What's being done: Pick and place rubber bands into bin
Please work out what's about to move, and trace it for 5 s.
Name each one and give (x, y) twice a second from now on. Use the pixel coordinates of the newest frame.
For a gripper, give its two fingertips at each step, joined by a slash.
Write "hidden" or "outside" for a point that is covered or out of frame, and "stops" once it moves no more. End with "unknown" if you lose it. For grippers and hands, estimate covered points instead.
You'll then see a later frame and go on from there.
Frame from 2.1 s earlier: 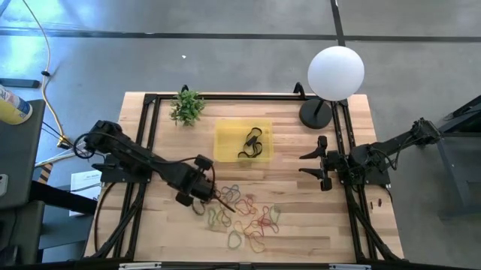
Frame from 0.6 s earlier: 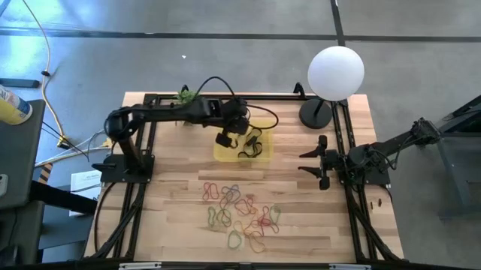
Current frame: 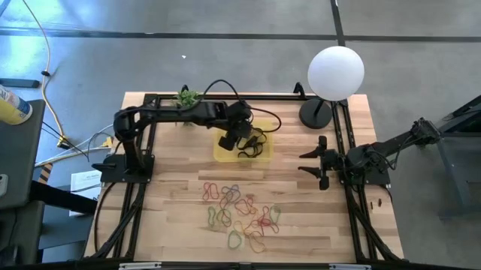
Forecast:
robot's left gripper: (246, 125)/(241, 135) (230, 150)/(223, 161) (216, 183)/(211, 192) (210, 181)/(208, 190) (212, 182)/(209, 191) (212, 182)/(209, 190) (211, 183)/(208, 191) (210, 188)/(210, 188) (210, 183)/(210, 183) (213, 176)/(213, 176) (222, 167)/(222, 167)
robot's right gripper: (298, 167)/(297, 158) (297, 165)/(298, 156) (296, 166)/(296, 158) (306, 182)/(302, 173) (308, 188)/(303, 177) (305, 187)/(301, 177) (305, 187)/(301, 177) (305, 187)/(301, 177) (304, 186)/(300, 176) stops

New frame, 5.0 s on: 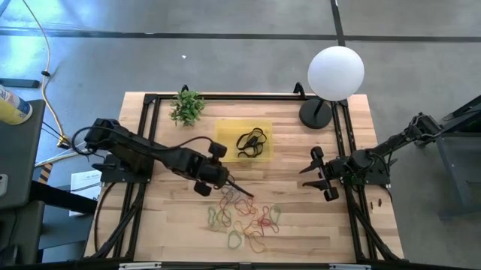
robot's left gripper: (221, 168)/(221, 168) (231, 144)/(231, 144) (229, 121)/(229, 121) (231, 126)/(231, 126) (229, 130)/(229, 130) (230, 131)/(229, 134) (233, 142)/(230, 148) (228, 177)/(225, 181) (216, 200)/(212, 204) (220, 208)/(216, 212) (230, 209)/(226, 213)
robot's right gripper: (302, 184)/(299, 174) (302, 183)/(299, 173) (302, 183)/(299, 173) (302, 183)/(298, 173) (301, 182)/(298, 172) (300, 182)/(297, 172) (297, 179)/(295, 169) (296, 175)/(295, 165) stops

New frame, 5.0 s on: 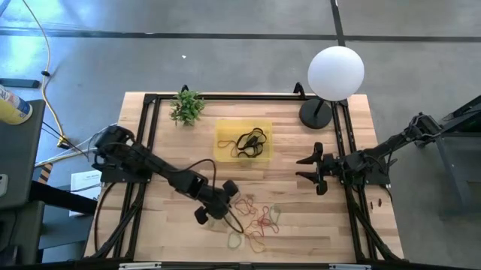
green rubber band: (224, 218) (224, 218) (224, 218) (224, 217) (224, 217) hidden hidden (233, 137) (231, 140) hidden (231, 140)
robot's left gripper: (230, 209)/(226, 212) (231, 213)/(227, 217) (231, 211)/(227, 214) (228, 213)/(228, 213) (232, 213)/(232, 213) (240, 184)/(240, 184) (242, 148)/(242, 148) (239, 133)/(239, 133) (235, 135)/(233, 139) (236, 143)/(230, 151) (226, 184)/(219, 191)

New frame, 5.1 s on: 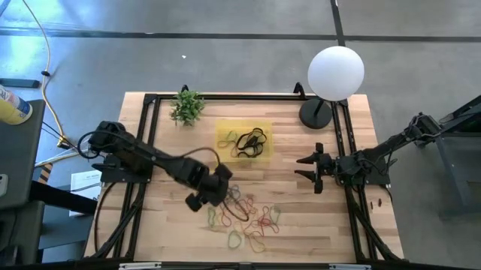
green rubber band: (212, 217) (212, 217) (212, 217) (212, 217) (212, 217) (211, 217) (208, 215) hidden hidden (233, 126) (234, 130)
robot's left gripper: (222, 188)/(215, 195) (214, 194)/(211, 203) (213, 200)/(211, 209) (212, 203)/(210, 212) (211, 204)/(210, 211) (211, 206)/(211, 207) (209, 197)/(209, 197) (218, 176)/(218, 176) (225, 140)/(225, 140) (232, 119)/(232, 119) (232, 125)/(232, 125)

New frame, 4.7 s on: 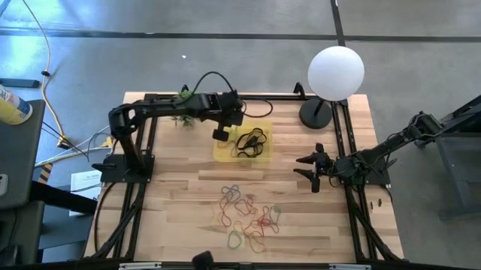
robot's left gripper: (233, 121)/(233, 121) (232, 125)/(232, 125) (234, 125)/(234, 127) (231, 129)/(229, 135) (228, 162)/(224, 167) (207, 187)/(205, 192) (198, 188)/(197, 193) stops
robot's right gripper: (293, 169)/(295, 161) (293, 169)/(295, 161) (293, 169)/(295, 161) (293, 169)/(295, 161) (294, 181)/(293, 172) (281, 194)/(279, 184) (270, 209)/(269, 199) (274, 210)/(274, 201) (275, 211)/(275, 203) (276, 207)/(276, 207) (274, 202)/(274, 202)

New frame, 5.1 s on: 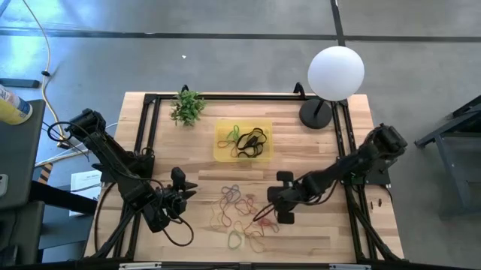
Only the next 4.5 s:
green rubber band: (275, 210) (256, 171) (240, 139) (235, 135) stops
robot's left gripper: (197, 186)/(196, 192) (197, 185)/(196, 191) (198, 183)/(197, 189) (198, 183)/(197, 188) (198, 183)/(198, 188) (199, 184)/(198, 190) (209, 198)/(206, 204) (213, 197)/(210, 203) (209, 196)/(206, 202) (209, 195)/(207, 200)
robot's right gripper: (272, 199)/(272, 199) (253, 166)/(253, 165) (235, 131)/(235, 131) (234, 127)/(234, 127) (232, 130)/(233, 126) (231, 139)/(232, 132) (239, 167)/(237, 159) (238, 194)/(235, 186) (235, 197)/(233, 188) (235, 196)/(233, 187)

